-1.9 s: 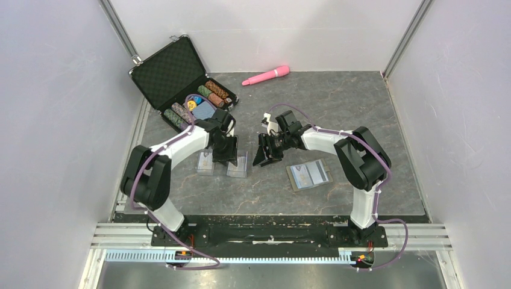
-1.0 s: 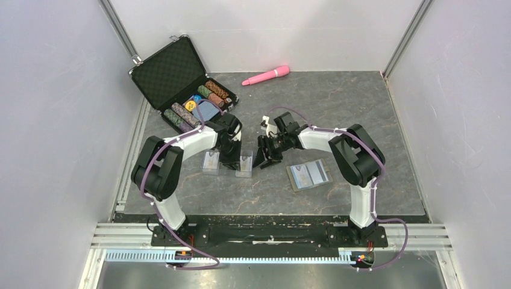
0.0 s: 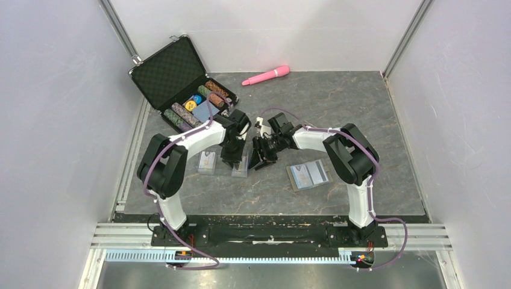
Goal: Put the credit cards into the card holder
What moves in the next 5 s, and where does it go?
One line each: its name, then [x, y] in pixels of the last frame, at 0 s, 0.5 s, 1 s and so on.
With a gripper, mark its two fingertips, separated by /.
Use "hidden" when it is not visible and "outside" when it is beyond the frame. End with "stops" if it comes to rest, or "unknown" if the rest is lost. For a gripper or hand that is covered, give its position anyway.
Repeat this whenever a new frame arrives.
tan folding card holder: [309, 175] [309, 175] [309, 175] [309, 175] [309, 175] [309, 175] [309, 175] [308, 175] [296, 177] [288, 178] [286, 178]
silver credit card: [240, 164] [240, 164] [240, 164] [241, 164] [241, 164] [239, 164] [238, 151] [257, 144] [278, 154] [280, 167] [281, 171]
robot's left gripper: [234, 167]/[238, 168] [234, 169]/[235, 169] [236, 166]/[236, 166] [236, 166]/[237, 166] [244, 161]/[245, 161] [242, 163]/[242, 163] [233, 150]/[233, 150] [257, 145]/[257, 145] [279, 153]/[279, 153] [279, 168]/[279, 168] [280, 172]/[280, 172]
robot's right gripper: [249, 168]/[255, 169] [249, 168]/[255, 169] [249, 168]/[255, 169] [249, 169]/[255, 170] [250, 170]/[255, 170] [250, 169]/[256, 170] [263, 152]/[274, 151] [310, 157]/[327, 159] [307, 176]/[315, 179] [302, 181]/[307, 183] [302, 181]/[306, 183]

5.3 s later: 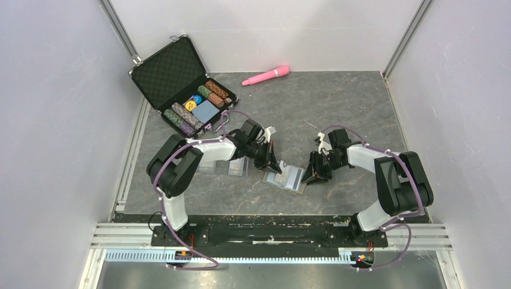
robot's left gripper: [281, 172]/[281, 172] [279, 172]/[279, 172] [283, 175]/[283, 175] [283, 175]/[283, 175] [283, 174]/[283, 174] [283, 174]/[283, 174] [278, 176]/[282, 176] [273, 175]/[280, 175] [282, 179]/[287, 180] [272, 167]/[282, 168] [260, 167]/[270, 167]

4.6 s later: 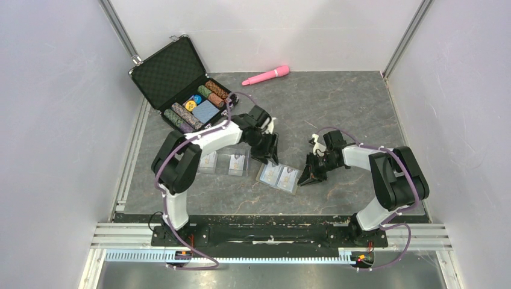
tan folding card holder: [279, 176] [279, 176] [280, 176] [274, 173] [272, 173] [271, 172] [269, 171] [269, 166] [274, 169] [279, 171] [281, 172]
silver credit card: [288, 179] [288, 179] [287, 178] [280, 176] [278, 176] [276, 176] [274, 175] [274, 168] [277, 170] [280, 171] hidden
robot's left gripper: [268, 163]/[277, 163] [262, 168]/[271, 168] [270, 167]/[270, 167] [265, 163]/[265, 163] [264, 165]/[264, 165] [264, 162]/[264, 162] [263, 160]/[263, 160] [260, 155]/[261, 155] [268, 160]/[274, 161] [277, 165]/[284, 165] [283, 168]/[286, 168]
robot's right gripper: [299, 183]/[300, 184] [299, 184]/[299, 184] [299, 182]/[299, 182] [293, 171]/[297, 172] [284, 172]/[288, 172] [282, 178]/[285, 178] [278, 184]/[279, 184] [282, 191]/[284, 191] [282, 188]/[286, 188] [287, 169]/[293, 170] [288, 159]/[291, 160]

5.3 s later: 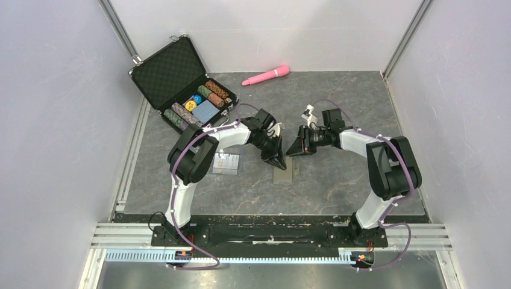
robot's left gripper: [285, 168]/[285, 168] [285, 169]/[291, 167] [294, 171]/[299, 170] [292, 168]/[292, 168] [287, 168]/[287, 168] [285, 167]/[285, 167] stops
robot's right gripper: [287, 154]/[289, 154] [288, 161]/[289, 161] [288, 161]/[289, 161] [288, 161]/[289, 161] [288, 161]/[289, 161] [288, 161]/[289, 161] [288, 161]/[289, 161] [290, 166]/[290, 166] [287, 169]/[287, 169] stops

